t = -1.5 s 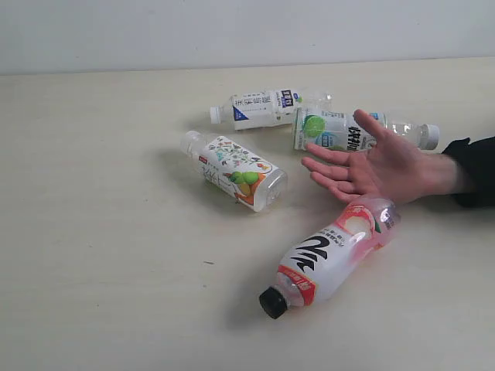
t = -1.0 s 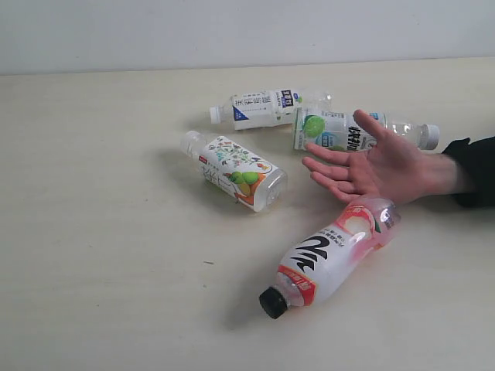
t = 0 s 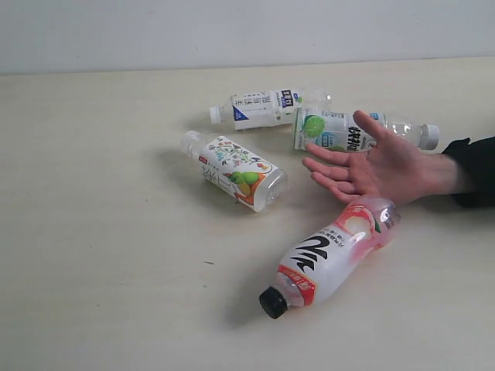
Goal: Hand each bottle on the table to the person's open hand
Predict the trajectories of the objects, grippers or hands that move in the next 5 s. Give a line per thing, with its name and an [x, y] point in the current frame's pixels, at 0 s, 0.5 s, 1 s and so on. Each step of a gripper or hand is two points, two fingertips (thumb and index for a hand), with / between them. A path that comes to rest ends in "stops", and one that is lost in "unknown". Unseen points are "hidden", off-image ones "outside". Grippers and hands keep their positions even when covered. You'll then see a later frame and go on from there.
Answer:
bottle with colourful fruit label: [236, 171] [236, 171] [236, 171] [236, 171] [236, 171] [236, 171] [271, 165] [356, 147] [404, 132] [404, 141] [398, 151]
robot's right gripper: outside outside [330, 88]/[348, 77] [240, 164]/[269, 127] [225, 182]/[257, 138] [228, 195]/[257, 155] [225, 156]/[251, 128] [354, 118]/[396, 100] [392, 141]/[436, 120] [380, 155]/[421, 135] [376, 162]/[416, 142]

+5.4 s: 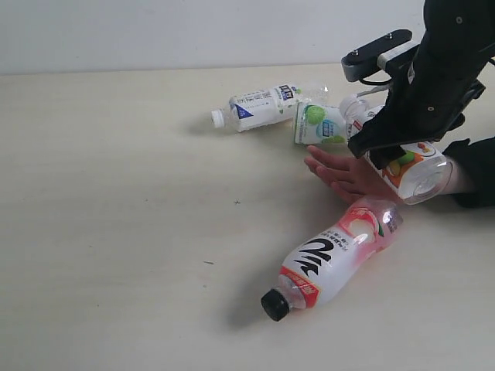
bottle with colourful fruit label: [398, 151] [398, 152] [398, 152] [399, 152] [394, 147] [388, 129] hidden hidden hidden hidden hidden
person's hand: [356, 116]/[308, 148] [357, 115]/[310, 145] [358, 113]/[311, 140] [361, 109]/[313, 134] [367, 101]/[316, 126] [377, 73]/[328, 99] outside outside outside outside outside
robot's right gripper: [376, 162]/[416, 142] [377, 163]/[417, 143] [377, 163]/[417, 142] [379, 165]/[419, 145] [374, 175]/[430, 146] [376, 150]/[437, 121] [458, 61]/[461, 60] outside outside stops

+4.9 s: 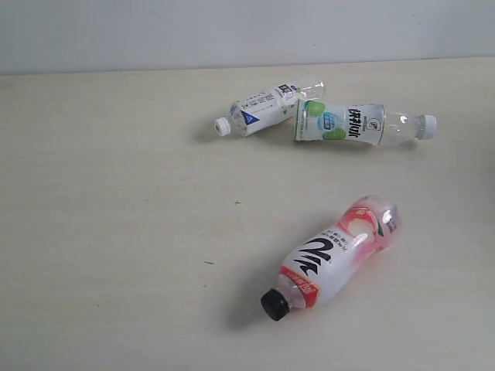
person's hand: outside outside outside outside [385, 71]/[333, 94] [372, 99]/[318, 119] [361, 116]/[308, 136] [357, 113]/[308, 135] stops
robot's right gripper: outside outside outside outside outside outside [356, 178]/[362, 155] [382, 220]/[370, 173] [365, 235]/[354, 186] [368, 241]/[353, 188] [329, 216]/[323, 164]

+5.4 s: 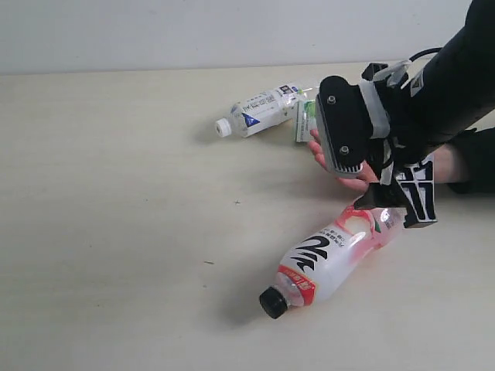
pink bottle with black cap: [333, 254] [333, 254] [333, 254] [334, 252] [328, 247] [339, 179] [375, 103] [390, 151] [387, 158] [425, 93] hidden
clear bottle with lime label: [361, 123] [361, 123] [361, 123] [361, 123] [361, 123] [361, 123] [361, 123] [361, 124] [363, 134] [364, 137] [363, 133]
person's hand: [354, 111]/[311, 131] [352, 110]/[311, 132] [351, 111]/[311, 133] [351, 112]/[311, 134] [350, 113]/[311, 135] [351, 114]/[311, 137] [358, 111]/[314, 132] [367, 102]/[320, 122] [368, 97]/[318, 128] [402, 50]/[362, 51] outside
robot's right gripper: [362, 207]/[346, 147] [377, 246]/[350, 188] [362, 252]/[331, 193] [361, 271]/[329, 216] [354, 268]/[334, 227] [322, 237]/[323, 195] [383, 130]/[424, 108] [365, 160]/[403, 141] [360, 175]/[423, 144] [401, 72]/[438, 57] [489, 62]/[491, 62]

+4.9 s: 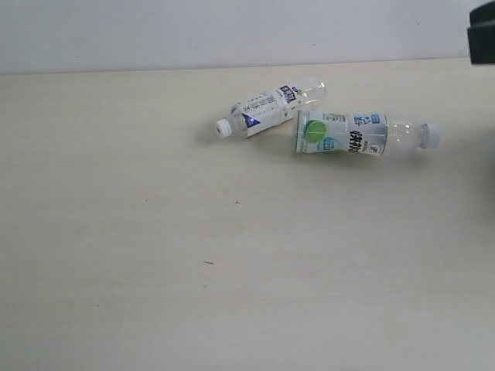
person's hand: outside outside outside outside outside [473, 11]/[458, 19] [420, 55]/[395, 70] [366, 100]/[332, 121] [344, 120]/[307, 143] [341, 124]/[307, 146] [339, 128]/[307, 149]
robot's right gripper: [481, 26]/[483, 25] outside outside outside outside outside outside outside outside [435, 75]/[437, 67] [392, 101]/[399, 63]

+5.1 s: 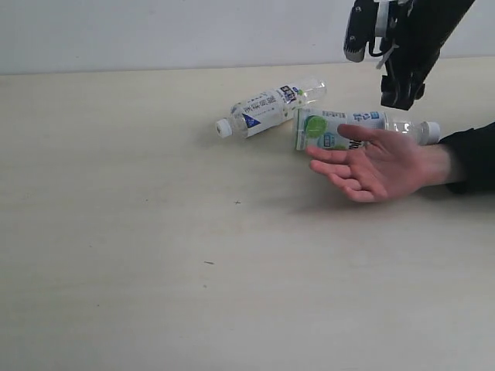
clear bottle with lime label: [364, 131] [364, 130] [364, 128] [364, 128] [370, 121] [402, 87] [422, 68] [397, 115] [381, 146] [385, 154] [393, 160]
person's hand: [339, 128]/[307, 150] [337, 133]/[305, 155] [336, 138]/[304, 160] [335, 145]/[304, 165] [336, 148]/[304, 164] [340, 134]/[306, 148] [346, 122]/[308, 133] [360, 117]/[311, 127] [372, 112]/[312, 125] [383, 119]/[314, 147] [394, 131]/[319, 175]
robot's right gripper: [388, 106]/[395, 69] [374, 122]/[378, 86] [370, 141]/[373, 105] [368, 148]/[371, 110] [366, 153]/[369, 119] [377, 116]/[382, 79] [395, 108]/[442, 94] [360, 143]/[405, 138] [356, 157]/[409, 152] [358, 81]/[406, 74] [434, 74]/[434, 74]

